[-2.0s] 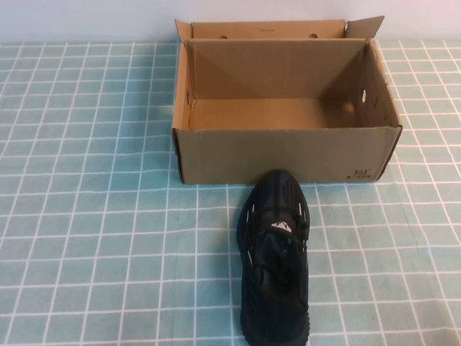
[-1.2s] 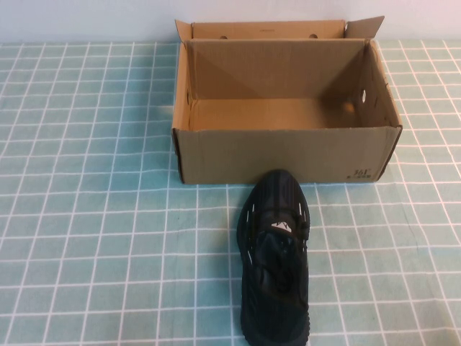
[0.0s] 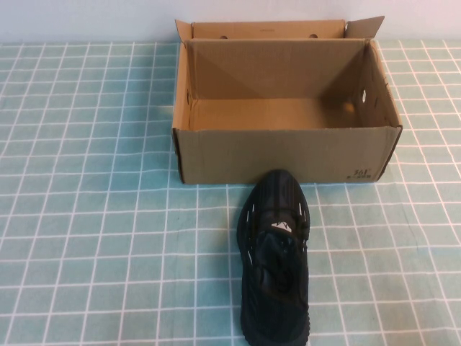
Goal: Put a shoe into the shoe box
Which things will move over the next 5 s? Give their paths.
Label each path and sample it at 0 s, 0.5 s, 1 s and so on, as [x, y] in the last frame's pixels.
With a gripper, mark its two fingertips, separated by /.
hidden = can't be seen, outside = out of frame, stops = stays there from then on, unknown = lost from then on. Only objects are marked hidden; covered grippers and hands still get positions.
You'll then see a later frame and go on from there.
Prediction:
black sneaker: [274, 259] [274, 259] [274, 259] [274, 259] [274, 259] [274, 259] [274, 259] [282, 258] [316, 252] [331, 245] [347, 237]
right gripper: outside outside outside [333, 244]/[346, 267] [310, 249]/[325, 269] [288, 254]/[305, 271] [269, 259]/[288, 274] [282, 261]/[296, 271] [320, 240]/[335, 252] [338, 231]/[353, 244] [355, 223]/[370, 235]

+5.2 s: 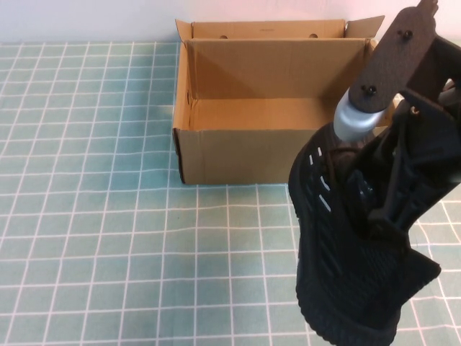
black sneaker: [353, 234] [345, 231] [315, 214] [293, 180] [277, 134] [272, 107] [273, 106] [280, 95] [293, 84] [287, 76] [282, 63]
left gripper: outside outside [62, 209]/[55, 257] [113, 177]/[119, 225] [198, 124]/[225, 172] [250, 100]/[285, 144] [251, 115]/[277, 150] [249, 116]/[272, 145] [244, 110]/[265, 138] [227, 90]/[242, 122] [219, 61]/[229, 93]
right gripper: [362, 220]/[377, 232] [354, 213]/[369, 224] [318, 183]/[332, 194] [291, 147]/[304, 158] [270, 107]/[283, 118] [260, 82]/[273, 92] [260, 81]/[273, 91] [260, 79]/[273, 89] [261, 77]/[274, 87] [263, 61]/[277, 78] [324, 94]/[336, 119]

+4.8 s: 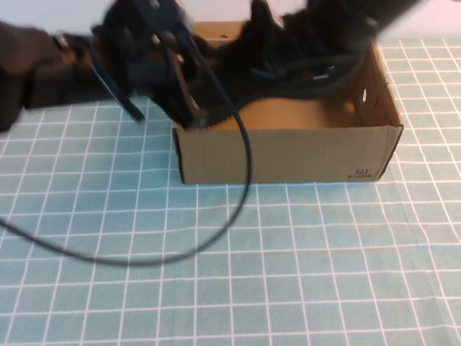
black sneaker: [277, 71] [290, 50] [295, 56] [289, 61] [282, 66] [285, 73] [286, 79] [274, 107] stops
left gripper: [212, 72]/[223, 107] [229, 45]/[238, 72] [239, 45]/[249, 74] [233, 48]/[242, 77] [228, 52]/[235, 81] [236, 58]/[242, 84] [241, 63]/[246, 88] [239, 52]/[254, 72] [232, 17]/[240, 36] [238, 47]/[246, 65] [238, 65]/[244, 84]
right gripper: [265, 47]/[279, 69] [411, 164]/[421, 193] outside outside outside outside outside outside outside outside outside

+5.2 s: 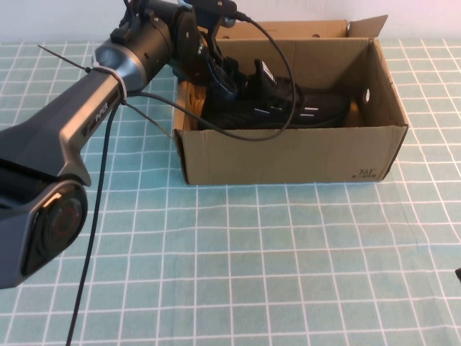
black sneaker: [274, 107] [272, 107] [270, 107] [269, 107] [269, 106] [266, 102] stops
left gripper: [236, 69]/[241, 89] [236, 66]/[242, 85] [235, 63]/[243, 82] [236, 70]/[243, 88] [238, 79]/[242, 97] [235, 78]/[240, 94] [235, 72]/[238, 91] [234, 55]/[235, 74] [206, 35]/[207, 49] [149, 27]/[146, 43] [115, 23]/[109, 39]

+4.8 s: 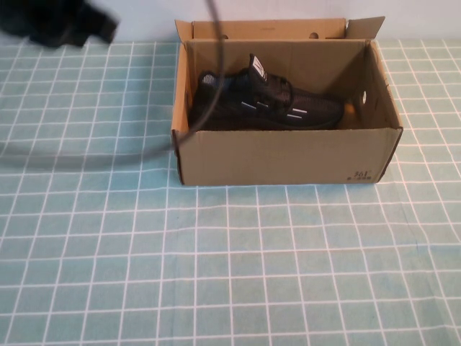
left gripper: [115, 23]/[109, 39] outside outside outside [33, 305]/[43, 313] [33, 305]/[43, 313] [33, 306]/[43, 314] [33, 306]/[43, 314] [33, 306]/[43, 314] [23, 293]/[34, 301] outside

